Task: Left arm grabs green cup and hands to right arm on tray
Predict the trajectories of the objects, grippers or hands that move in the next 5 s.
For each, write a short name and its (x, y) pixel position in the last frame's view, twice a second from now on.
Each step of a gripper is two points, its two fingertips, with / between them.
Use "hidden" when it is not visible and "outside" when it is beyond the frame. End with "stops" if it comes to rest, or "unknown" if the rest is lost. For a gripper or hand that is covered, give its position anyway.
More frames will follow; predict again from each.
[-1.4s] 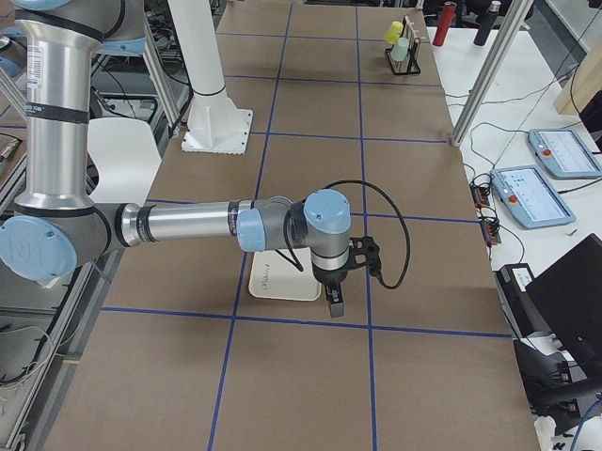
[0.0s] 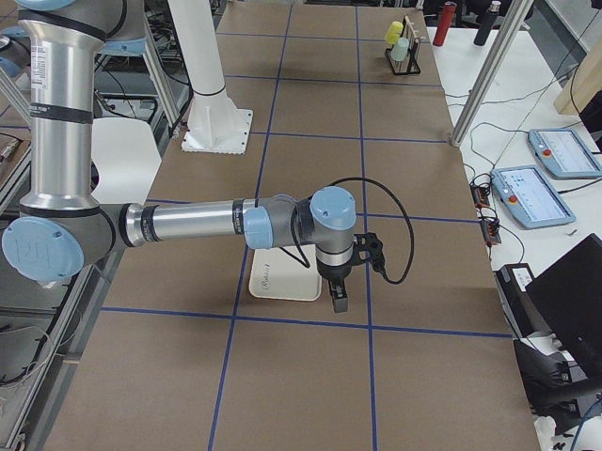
robot's left gripper: outside outside/(354, 1) (370, 10)/(368, 18) (388, 14)/(389, 25) (404, 25)/(406, 38) (406, 34)/(407, 48) (404, 37)/(404, 52) (402, 38)/(402, 53) stops
robot's right gripper: (331, 277)/(338, 308) (338, 269)/(346, 299) (343, 252)/(351, 281) (350, 234)/(358, 261) (352, 225)/(359, 252) stops

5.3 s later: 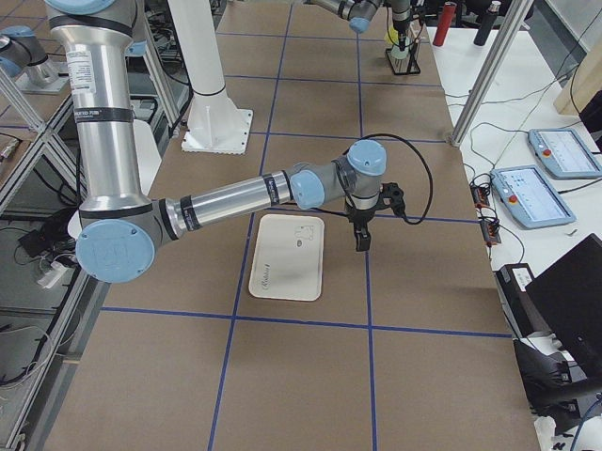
pale green cup: (400, 50) (399, 39) (398, 28) (397, 24) (390, 30) (376, 40) (360, 47) (339, 44) (320, 40) (316, 31) (315, 24)
robot's left gripper: (401, 41)/(401, 51) (402, 36)/(401, 46) (400, 21)/(399, 32) (398, 13)/(398, 22) (394, 26)/(396, 33) (377, 38)/(381, 41) (359, 48)/(364, 46) (337, 44)/(343, 40) (318, 43)/(326, 37) (313, 30)/(322, 19) (314, 28)/(322, 16)
robot's right gripper: (352, 223)/(359, 249) (352, 223)/(360, 249) (352, 223)/(359, 249) (354, 220)/(361, 247) (363, 196)/(367, 223) (366, 161)/(366, 188) (364, 123)/(361, 151) (352, 83)/(349, 112) (327, 51)/(324, 78) (310, 40)/(308, 64) (306, 40)/(303, 63)

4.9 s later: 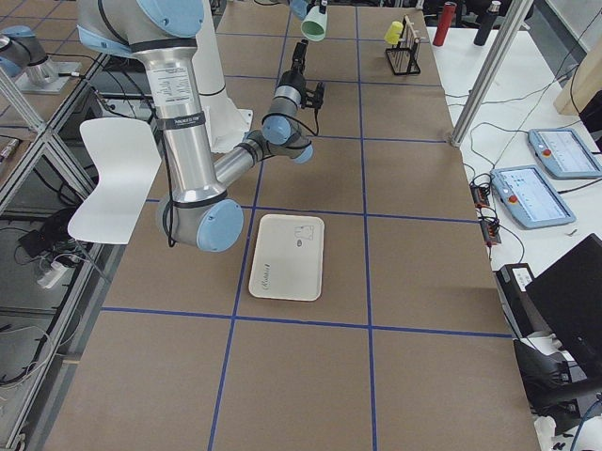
pale green cup: (315, 23) (313, 27) (311, 30) (309, 33) (307, 33) (305, 33) (305, 33) (306, 34) (307, 35) (306, 36) (306, 42)
robot's left gripper: (314, 28)/(322, 16) (311, 33)/(319, 21) (308, 36)/(316, 25) (306, 39)/(314, 29) (305, 40)/(313, 30) (304, 38)/(312, 27) (303, 38)/(311, 27) (303, 38)/(311, 27) (303, 38)/(311, 26) stops
robot's right gripper: (306, 41)/(303, 64) (309, 31)/(306, 53) (312, 22)/(308, 44) (312, 19)/(308, 41) (312, 19)/(309, 37) (312, 21)/(310, 34) (312, 21)/(310, 33) (311, 25)/(310, 30) (311, 29)/(311, 31) (310, 32)/(310, 33) (308, 34)/(308, 35)

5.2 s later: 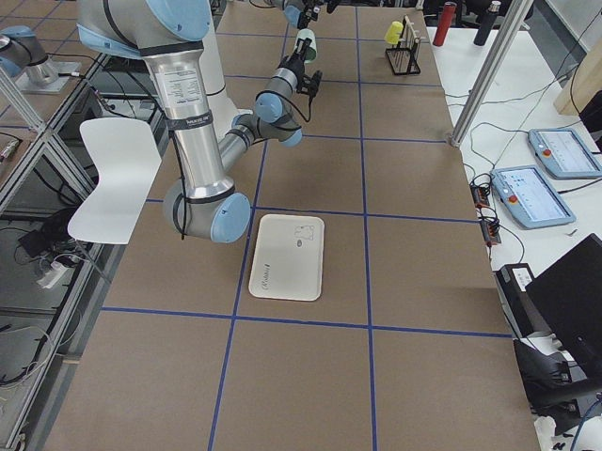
pale green cup: (306, 45) (323, 75) (340, 105) (357, 134) (355, 161) (349, 186) (337, 209) (327, 218) (317, 222) (307, 229) (300, 234)
robot's left gripper: (303, 38)/(314, 22) (310, 39)/(318, 23) (329, 40)/(332, 28) (352, 26)/(351, 20) (356, 11)/(352, 14) (347, 2)/(341, 9) outside/(333, 1) stops
robot's right gripper: (310, 41)/(310, 42) (333, 68)/(333, 69) (349, 97)/(348, 98) (361, 127)/(361, 128) (363, 153)/(363, 154) (351, 177)/(351, 178) (339, 196)/(339, 197) (324, 218)/(324, 219) (319, 211)/(319, 212) (307, 219)/(307, 220) (301, 223)/(301, 224)

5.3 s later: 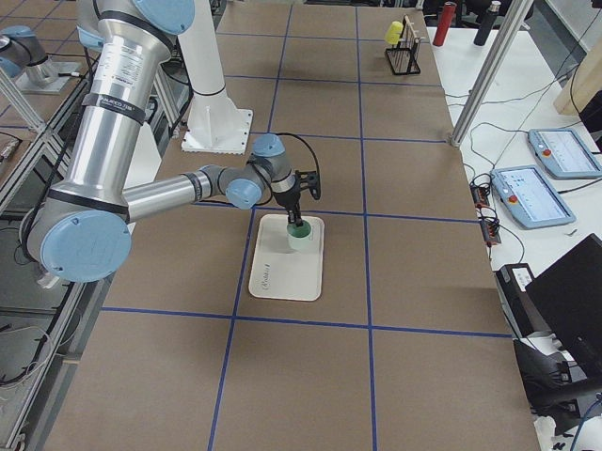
robot's right gripper: (300, 224)/(300, 225) (300, 226)/(300, 227) (299, 225)/(299, 229) (299, 212)/(300, 231) (307, 208)/(309, 230) (328, 222)/(337, 245) (331, 269)/(343, 298) (309, 304)/(314, 339) stops

